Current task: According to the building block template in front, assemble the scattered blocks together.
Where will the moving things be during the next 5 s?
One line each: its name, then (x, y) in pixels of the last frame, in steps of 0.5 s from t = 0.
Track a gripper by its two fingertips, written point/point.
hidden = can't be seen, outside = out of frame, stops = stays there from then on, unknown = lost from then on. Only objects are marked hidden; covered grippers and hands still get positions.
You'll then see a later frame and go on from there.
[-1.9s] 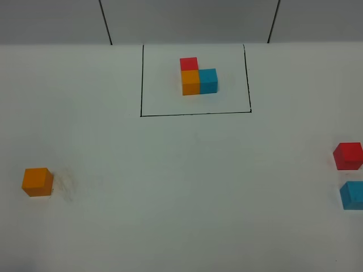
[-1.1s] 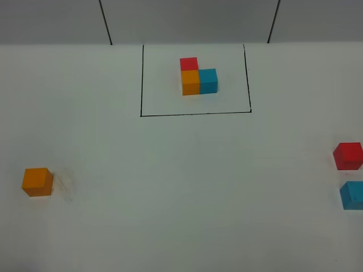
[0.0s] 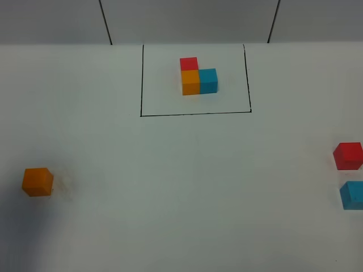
orange cube: (37, 182) (37, 182) (37, 182) (37, 182) (35, 177) (94, 174) (162, 173) (177, 178) (183, 181) stops
left gripper: outside (32, 162)/(0, 163) (50, 175)/(6, 176) (54, 183)/(15, 185) (48, 183)/(16, 181) (99, 172)/(82, 182) (161, 162)/(158, 185) (178, 167)/(176, 189) (186, 166)/(183, 193) (185, 162)/(182, 198) (123, 128)/(105, 147)

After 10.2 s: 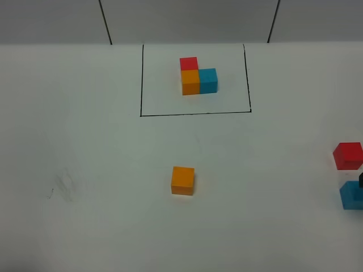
blue cube: (354, 196) (354, 196) (354, 196) (350, 193) (305, 175) (256, 165) (232, 170) (215, 176) (211, 178) (206, 180) (204, 180)
right gripper: (361, 186)/(362, 186) (342, 194)/(362, 194) (335, 199)/(362, 199) (341, 197)/(358, 199) (302, 168)/(315, 186) (261, 154)/(254, 173) (233, 159)/(232, 181) (217, 165)/(215, 187) (212, 167)/(211, 189) (208, 170)/(207, 192) (212, 162)/(217, 179)

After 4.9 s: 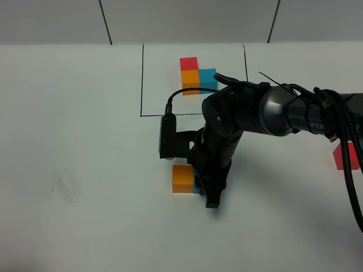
red cube: (348, 156) (348, 156) (348, 156) (348, 156) (348, 154) (350, 140) (297, 125) (225, 123) (198, 130) (192, 135) (187, 142)
right gripper: (206, 170)/(204, 192) (231, 137)/(259, 138) (298, 132)/(331, 128) (333, 145)/(362, 144) (328, 152)/(362, 151) (336, 141)/(362, 139) (284, 126)/(310, 124) (212, 123)/(239, 122) (185, 129)/(212, 129) (178, 135)/(205, 136) (173, 141)/(200, 142)

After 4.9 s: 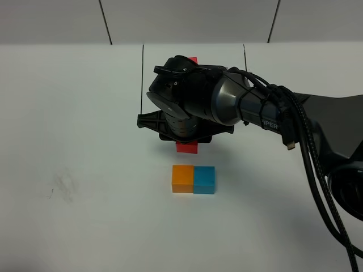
red cube: (187, 140) (186, 148) (184, 155) (183, 159) stops
right gripper: (174, 139)/(200, 141) (172, 147)/(199, 148) (171, 155)/(197, 156) (168, 159)/(198, 160) (164, 161)/(201, 162) (162, 162)/(203, 164) outside outside outside outside outside

